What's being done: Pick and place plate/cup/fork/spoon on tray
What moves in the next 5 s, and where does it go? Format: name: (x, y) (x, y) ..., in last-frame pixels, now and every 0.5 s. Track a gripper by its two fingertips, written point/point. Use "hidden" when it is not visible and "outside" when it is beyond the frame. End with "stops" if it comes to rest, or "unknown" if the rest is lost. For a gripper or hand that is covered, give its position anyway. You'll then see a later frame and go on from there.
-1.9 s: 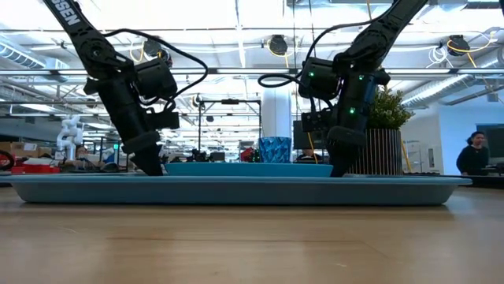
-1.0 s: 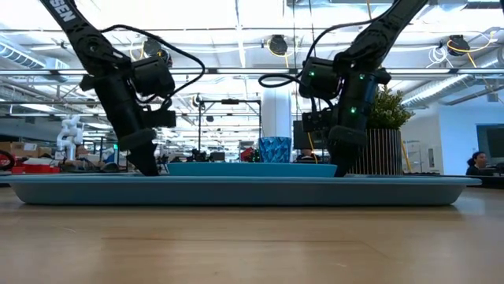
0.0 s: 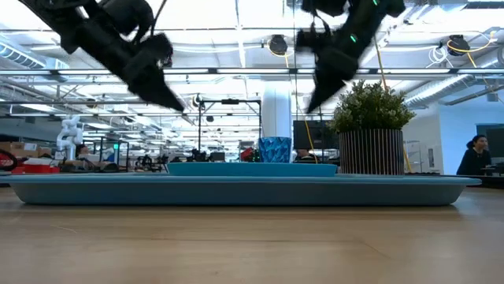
blue patterned cup: (275, 157) (275, 157) (275, 157) (275, 157) (276, 157) (284, 132) (295, 112) (316, 122) (329, 146) (330, 152) (331, 153)
robot's left gripper: (185, 108)/(185, 106) (205, 26)/(208, 23) (202, 44)/(204, 42) (199, 50)/(201, 48) (199, 49)/(202, 46) (199, 49)/(202, 47) stops
robot's right gripper: (307, 113)/(307, 113) (279, 76)/(283, 75) (277, 123)/(279, 120) (278, 140)/(279, 137) (277, 151)/(279, 148) (279, 146)/(279, 146) (294, 96)/(294, 96) (315, 110)/(315, 110) (322, 130)/(322, 130) (327, 145)/(327, 145) (322, 133)/(323, 133)

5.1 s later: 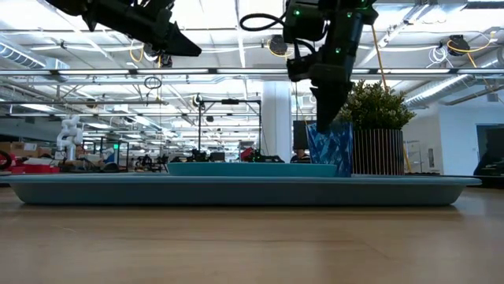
teal plate: (252, 172) (252, 172) (252, 172) (252, 172) (252, 172) (252, 172) (257, 172) (269, 171) stops
robot's left gripper: (198, 52)/(200, 50) (198, 53)/(200, 51) (198, 54)/(200, 51) (204, 41)/(201, 34) (175, 18)/(169, 9) outside outside stops
robot's right gripper: (320, 130)/(321, 131) (316, 117)/(319, 118) (312, 65)/(315, 73) (288, 79)/(293, 88) (284, 119)/(288, 122) (274, 155)/(280, 155) (288, 166)/(294, 167) (279, 161)/(285, 165) (268, 72)/(277, 81) (466, 43)/(465, 60) outside

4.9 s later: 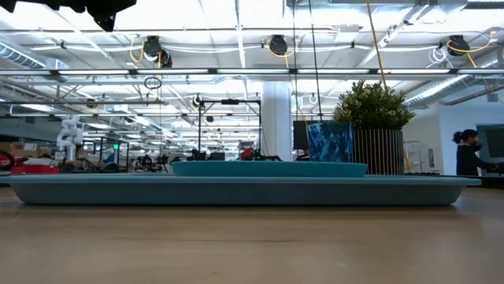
spoon with tan handle: hidden hidden hidden hidden (406, 73) (151, 50) (143, 86) (138, 142) (138, 156) hidden hidden
robot's left gripper: (136, 2)/outside (136, 12)/(128, 0) (136, 15)/(128, 3) (136, 15)/(128, 3) (137, 14)/(128, 2) (132, 4)/outside outside outside outside outside (130, 30)/(124, 18)
robot's right gripper: outside outside outside outside (453, 73)/(451, 75) (156, 20)/(157, 21) (143, 61)/(143, 61) (146, 114)/(146, 114) (143, 110)/(151, 120) (128, 33)/(140, 61) (210, 23)/(220, 32)

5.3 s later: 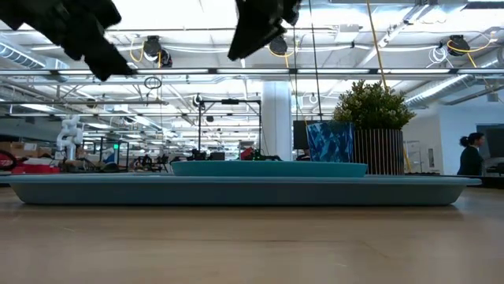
teal plate: (269, 171) (269, 171) (269, 171) (269, 171) (269, 171) (269, 171) (270, 171) (270, 171) (272, 171) (281, 172) (289, 172)
robot's left gripper: (132, 74)/(126, 65) (162, 65)/(158, 59) (148, 119)/(141, 119) (151, 149)/(139, 151) (154, 157)/(140, 165) (147, 176)/(130, 185) (158, 172)/(144, 183) (168, 167)/(156, 178) (174, 169)/(163, 181) (176, 174)/(164, 186) (171, 172)/(170, 173)
robot's right gripper: (233, 57)/(242, 57) (266, 19)/(273, 23) outside (317, 19)/(323, 23) (317, 24)/(323, 29) stops

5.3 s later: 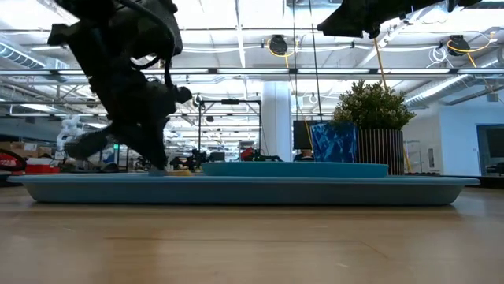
robot's left gripper: (160, 169)/(159, 169) (133, 156)/(132, 156) (147, 162)/(140, 164) (150, 163)/(133, 169) (134, 143)/(131, 140) (64, 95)/(65, 75) outside outside outside outside outside
robot's right gripper: (318, 28)/(324, 33) (318, 28)/(324, 33) (318, 30)/(324, 34) (318, 31)/(324, 35) (319, 32)/(325, 36) (319, 32)/(325, 35) (322, 45)/(326, 46) (325, 55)/(329, 56) (325, 56)/(330, 56) (325, 57)/(330, 58) (324, 53)/(329, 54)

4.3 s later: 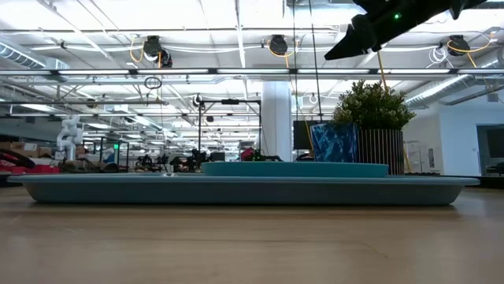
fork: hidden hidden hidden (42, 168) (77, 168) (112, 167) (125, 165) (128, 164) (118, 166) hidden hidden
robot's left gripper: outside outside outside outside (82, 128)/(80, 128) (114, 155)/(113, 155) (135, 160)/(134, 159) (132, 158)/(132, 158) (126, 161)/(125, 161) (123, 180)/(123, 180) (136, 179)/(119, 179)
robot's right gripper: (325, 57)/(330, 57) (325, 55)/(330, 56) (324, 54)/(329, 55) (324, 53)/(329, 54) (324, 54)/(329, 54) (333, 67)/(337, 67) (338, 51)/(343, 51) (341, 51)/(348, 52) stops

